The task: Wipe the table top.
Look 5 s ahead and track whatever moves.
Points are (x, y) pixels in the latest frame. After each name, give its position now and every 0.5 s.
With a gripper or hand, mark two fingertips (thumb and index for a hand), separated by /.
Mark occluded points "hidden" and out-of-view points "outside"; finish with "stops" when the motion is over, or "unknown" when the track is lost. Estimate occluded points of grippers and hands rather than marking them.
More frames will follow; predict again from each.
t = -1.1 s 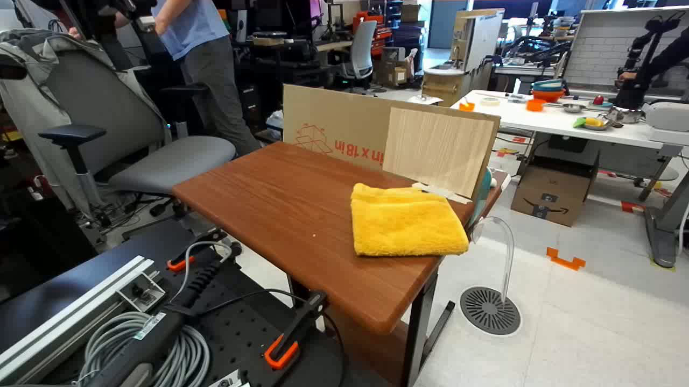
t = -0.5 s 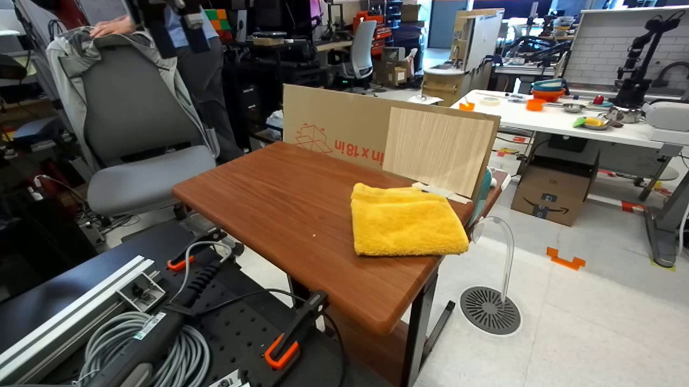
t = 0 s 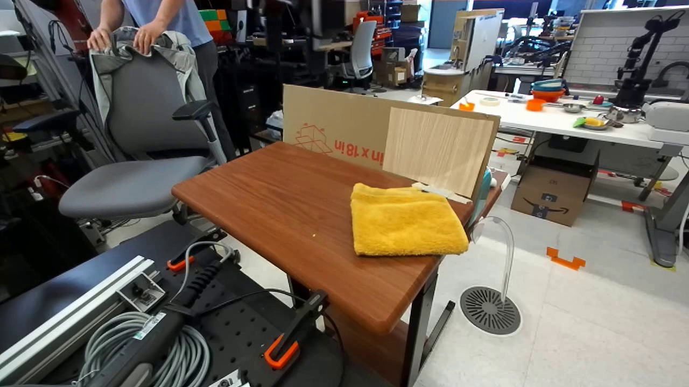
yellow towel: (407, 221) (407, 221) (407, 221) (407, 222) (407, 223) (366, 224) (325, 226) (293, 228) (293, 228) (288, 226) (257, 211)
human hand on the left: (109, 45)/(101, 51) (116, 45)/(111, 52) (39, 60)/(44, 74) outside outside outside outside (108, 11)/(115, 20) (116, 12)/(122, 22) (120, 17)/(122, 29) outside
human hand on the right: (137, 42)/(141, 53) (143, 42)/(147, 51) (123, 35)/(128, 45) (122, 38)/(130, 49) (119, 38)/(129, 49) (116, 26)/(121, 38) (113, 15)/(114, 26) (115, 7)/(111, 17) (139, 10)/(130, 20) (166, 14)/(158, 23) (149, 10)/(147, 19)
gripper: (318, 73)/(279, 53) (379, 118)/(349, 86) (376, 155)/(350, 125) (394, 214)/(375, 181) (389, 251)/(372, 217) (380, 257)/(356, 226) (292, 253)/(263, 229) (284, 236)/(249, 216) (310, 249)/(275, 225) (310, 246)/(276, 224) (277, 233)/(245, 225)

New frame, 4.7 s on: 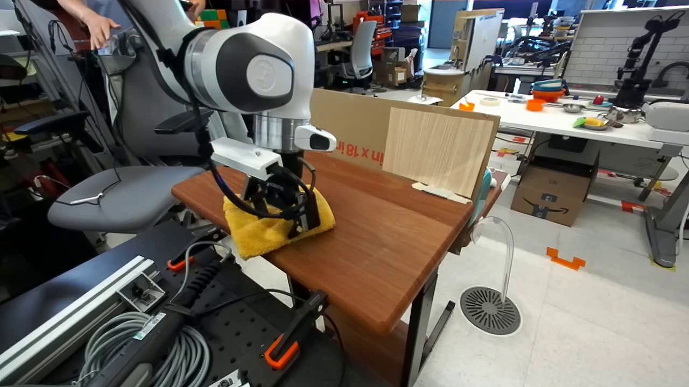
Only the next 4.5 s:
yellow towel: (276, 220) (243, 202) (254, 189) (291, 187) (322, 188) (316, 208) (310, 227) (299, 229) (280, 194) (273, 174)
human hand on the left: (117, 26)/(107, 41) outside (95, 67)/(90, 78) outside outside outside outside outside outside outside
human hand on the right: (187, 15)/(191, 23) (120, 6)/(114, 17) (118, 13)/(116, 24) (122, 20)/(120, 28) (125, 26)/(123, 31) outside outside outside outside outside
gripper: (295, 245)/(263, 228) (263, 218)/(231, 216) (274, 202)/(245, 202) (319, 192)/(294, 191) (341, 202)/(314, 199) (367, 250)/(335, 237) (345, 285)/(306, 269) (314, 248)/(278, 239) (295, 207)/(265, 200) (284, 188)/(261, 178)

